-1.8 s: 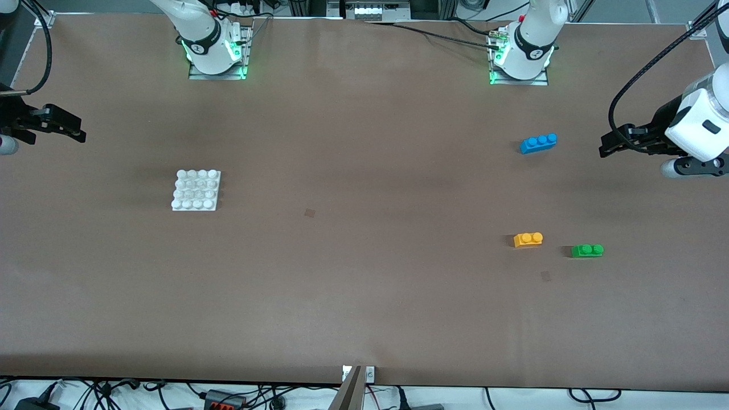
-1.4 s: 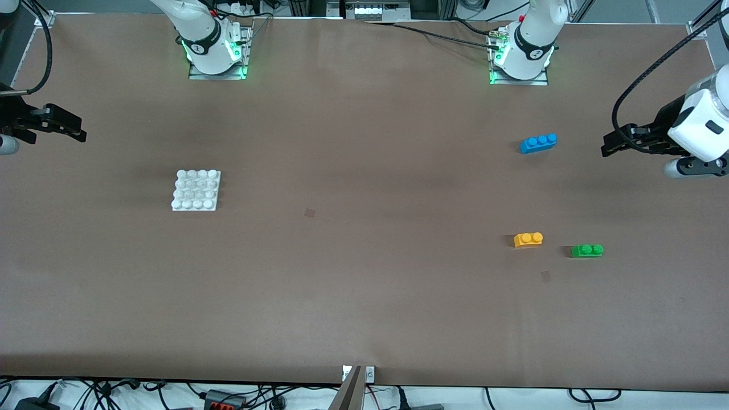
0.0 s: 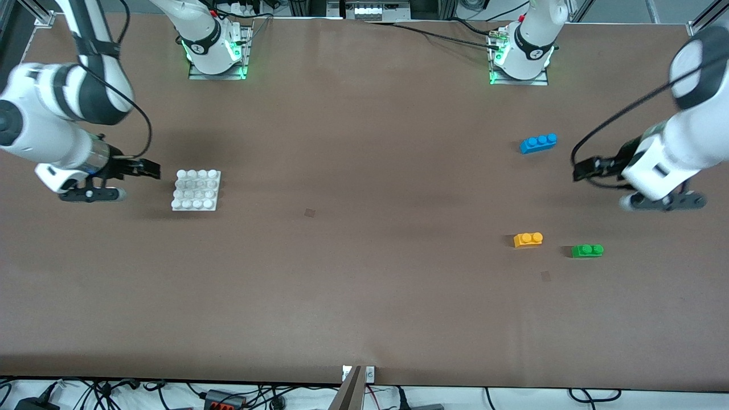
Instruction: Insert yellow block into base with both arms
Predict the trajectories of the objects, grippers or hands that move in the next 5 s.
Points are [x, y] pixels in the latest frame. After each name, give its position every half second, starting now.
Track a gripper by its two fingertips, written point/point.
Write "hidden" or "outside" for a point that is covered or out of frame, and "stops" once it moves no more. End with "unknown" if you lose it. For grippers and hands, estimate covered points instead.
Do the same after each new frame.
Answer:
white studded base: [196, 190] [196, 190] [196, 190] [196, 190] [197, 190] [238, 189] [299, 191] [323, 193] [346, 195] [360, 195] [361, 195]
yellow block: [527, 239] [527, 239] [527, 239] [527, 239] [527, 239] [527, 239] [527, 239] [527, 239] [527, 239] [519, 237] [484, 226]
robot's left gripper: [575, 177]/[615, 177] [542, 209]/[577, 209] [524, 218]/[555, 220] [517, 227]/[547, 229] [517, 235]/[546, 236] [515, 236]/[544, 237] [516, 239]/[545, 241] [514, 239]/[543, 241] [516, 240]/[540, 241] [517, 241]/[538, 242] [474, 227]/[495, 228]
robot's right gripper: [122, 176]/[156, 175] [158, 186]/[186, 188] [167, 188]/[194, 188] [170, 188]/[193, 189] [176, 189]/[194, 189] [218, 189]/[236, 188] [274, 192]/[294, 190] [316, 191]/[342, 190] [345, 191]/[373, 188] [334, 198]/[362, 196] [266, 190]/[299, 190]

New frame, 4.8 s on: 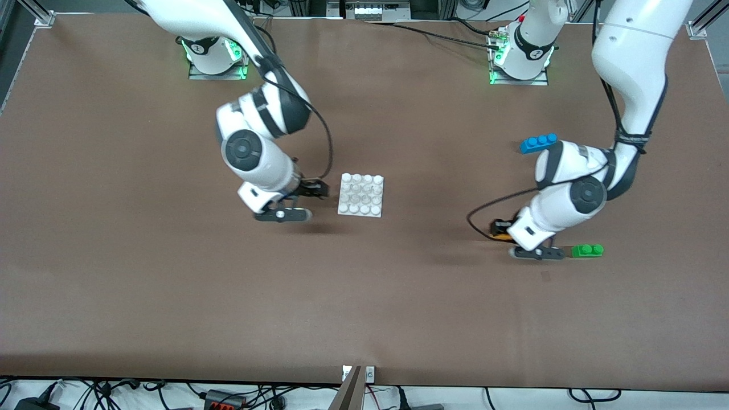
yellow block: [505, 233] [438, 208] [393, 191] [371, 185] [366, 186] stops
robot's left gripper: [494, 234]/[515, 235] [425, 208]/[447, 208] [370, 186]/[393, 187] [362, 189]/[383, 190] [353, 189]/[375, 189] [350, 185]/[371, 187] [352, 186]/[372, 188] [347, 186]/[376, 188] [378, 202]/[411, 203] [439, 222]/[474, 227] [499, 230]/[536, 240]
robot's right gripper: [289, 196]/[321, 196] [198, 177]/[234, 177] [109, 138]/[147, 136] [79, 120]/[120, 118] [83, 121]/[124, 117] [53, 145]/[96, 144] [49, 134]/[94, 132] [37, 129]/[81, 129] [42, 131]/[87, 130] [44, 132]/[88, 131] [50, 133]/[94, 131]

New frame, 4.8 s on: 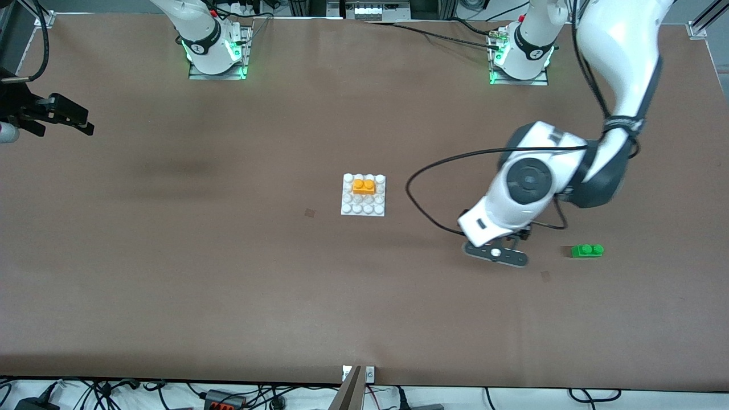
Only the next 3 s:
robot's left gripper: [469, 228]/[505, 236] [532, 227]/[570, 238] [567, 190]/[611, 197] [614, 163]/[664, 167] [592, 164]/[637, 160] stops

